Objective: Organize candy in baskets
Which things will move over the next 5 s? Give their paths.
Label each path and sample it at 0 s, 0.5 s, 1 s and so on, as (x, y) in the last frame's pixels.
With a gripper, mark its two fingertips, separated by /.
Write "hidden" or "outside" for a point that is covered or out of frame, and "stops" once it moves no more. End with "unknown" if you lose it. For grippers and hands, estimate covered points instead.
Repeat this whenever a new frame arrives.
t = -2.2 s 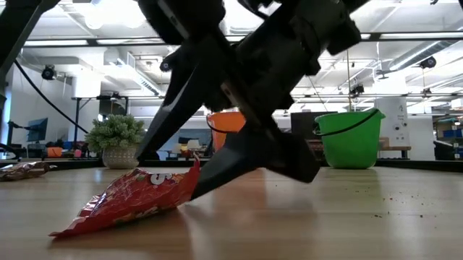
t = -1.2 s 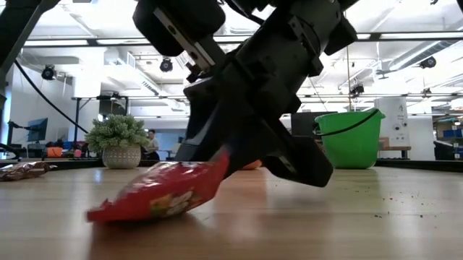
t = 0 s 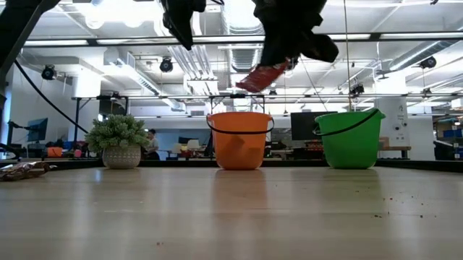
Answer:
red Skittles packet: (262, 77) (297, 72) (321, 67) (341, 82) (352, 90) hidden hidden hidden hidden hidden hidden
robot's left gripper: (189, 49)/(191, 45) (189, 49)/(191, 45) (196, 46)/(198, 43) (198, 51)/(201, 47) (194, 67)/(196, 64) (193, 67)/(195, 65) (190, 65)/(197, 62) (183, 39)/(192, 33) (148, 32)/(160, 25) (86, 47)/(104, 41) (51, 78)/(72, 78)
robot's right gripper: (260, 65)/(260, 65) (297, 67)/(297, 67) (318, 61)/(318, 61) (338, 78)/(338, 78) (351, 90)/(353, 89) (346, 89)/(350, 89) (345, 89)/(349, 88) (345, 90)/(349, 89) (346, 90)/(350, 89) (346, 90)/(351, 89) (356, 91)/(360, 90)

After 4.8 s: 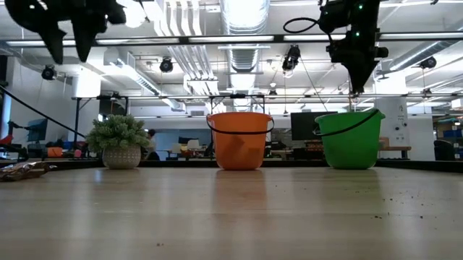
shiny brown candy bar: (23, 170) (23, 170) (23, 170) (23, 170) (23, 170) (23, 170) (23, 170) (30, 171) (38, 168) (50, 153) (93, 121)
robot's left gripper: (62, 63)/(82, 61) (43, 106)/(66, 106) (22, 132)/(46, 133) (26, 139)/(52, 140) (26, 141)/(56, 143) (19, 147)/(47, 150) (13, 147)/(36, 150) (13, 154)/(21, 156) (0, 183)/(16, 184) (12, 175)/(14, 175) (79, 135)/(79, 135)
robot's right gripper: (355, 91)/(359, 90) (356, 91)/(360, 90) (359, 91)/(362, 90) (363, 90)/(367, 89) (363, 84)/(366, 84) (366, 77)/(369, 77) (364, 76)/(368, 76) (367, 76)/(371, 76) (368, 76)/(372, 76) (368, 74)/(372, 75) (347, 58)/(349, 64)

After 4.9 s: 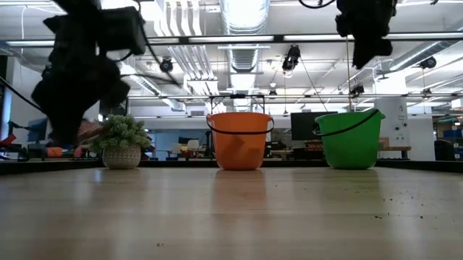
shiny brown candy bar: (80, 133) (148, 72) (179, 48) (204, 34) (218, 32) (218, 35) (216, 38) (217, 36) (218, 35) (220, 36) (231, 45)
robot's left gripper: (62, 146)/(62, 146) (143, 85)/(143, 85) (184, 58)/(184, 58) (205, 49)/(205, 49) (221, 45)/(221, 45) (222, 47)/(222, 47) (217, 50)/(217, 50) (221, 47)/(221, 47) (223, 46)/(223, 46) (222, 48)/(223, 46) (221, 52)/(223, 48)
robot's right gripper: (356, 67)/(359, 70) (321, 28)/(321, 37) (296, 25)/(295, 34) (263, 12)/(261, 24) (244, 21)/(241, 38) (229, 19)/(226, 35) (227, 34)/(226, 48) (221, 28)/(219, 43) (217, 27)/(216, 37) (217, 34)/(216, 36) (225, 45)/(225, 47)

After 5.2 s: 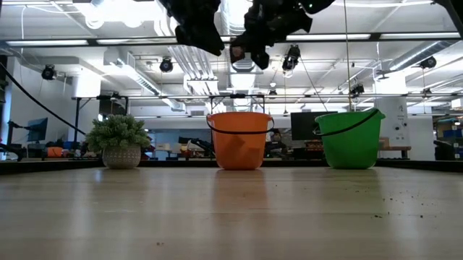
shiny brown candy bar: (238, 50) (273, 30) hidden hidden hidden hidden hidden hidden hidden hidden hidden
robot's left gripper: (220, 53)/(223, 48) (219, 54)/(221, 49) (219, 54)/(220, 50) (215, 56)/(217, 52) (210, 60)/(211, 56) (210, 60)/(211, 56) (207, 63)/(209, 60) (205, 64)/(207, 62) (193, 71)/(197, 66) (155, 77)/(164, 72) (141, 68)/(151, 61)
robot's right gripper: (232, 46)/(232, 48) (263, 26)/(264, 27) outside outside outside outside outside outside outside (408, 13)/(414, 23) (379, 11)/(381, 19)

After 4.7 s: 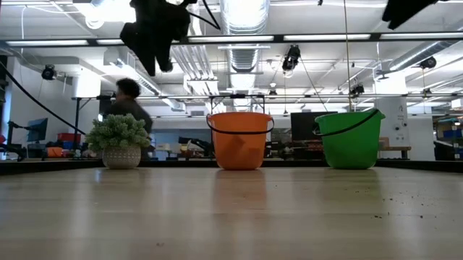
robot's left gripper: (153, 75)/(163, 70) (126, 57)/(132, 47) (79, 41)/(76, 25) outside outside outside outside outside outside outside outside
robot's right gripper: (388, 15)/(393, 24) (386, 5)/(386, 14) outside/(390, 10) outside/(378, 3) outside/(370, 9) outside/(369, 8) outside/(371, 8) outside/(369, 5) outside/(371, 5) outside/(370, 4) outside

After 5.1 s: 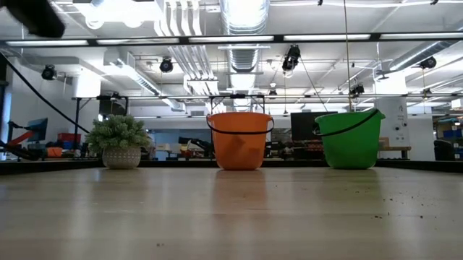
dark brown candy packet: hidden (71, 4) hidden hidden hidden hidden hidden hidden hidden hidden (328, 3)

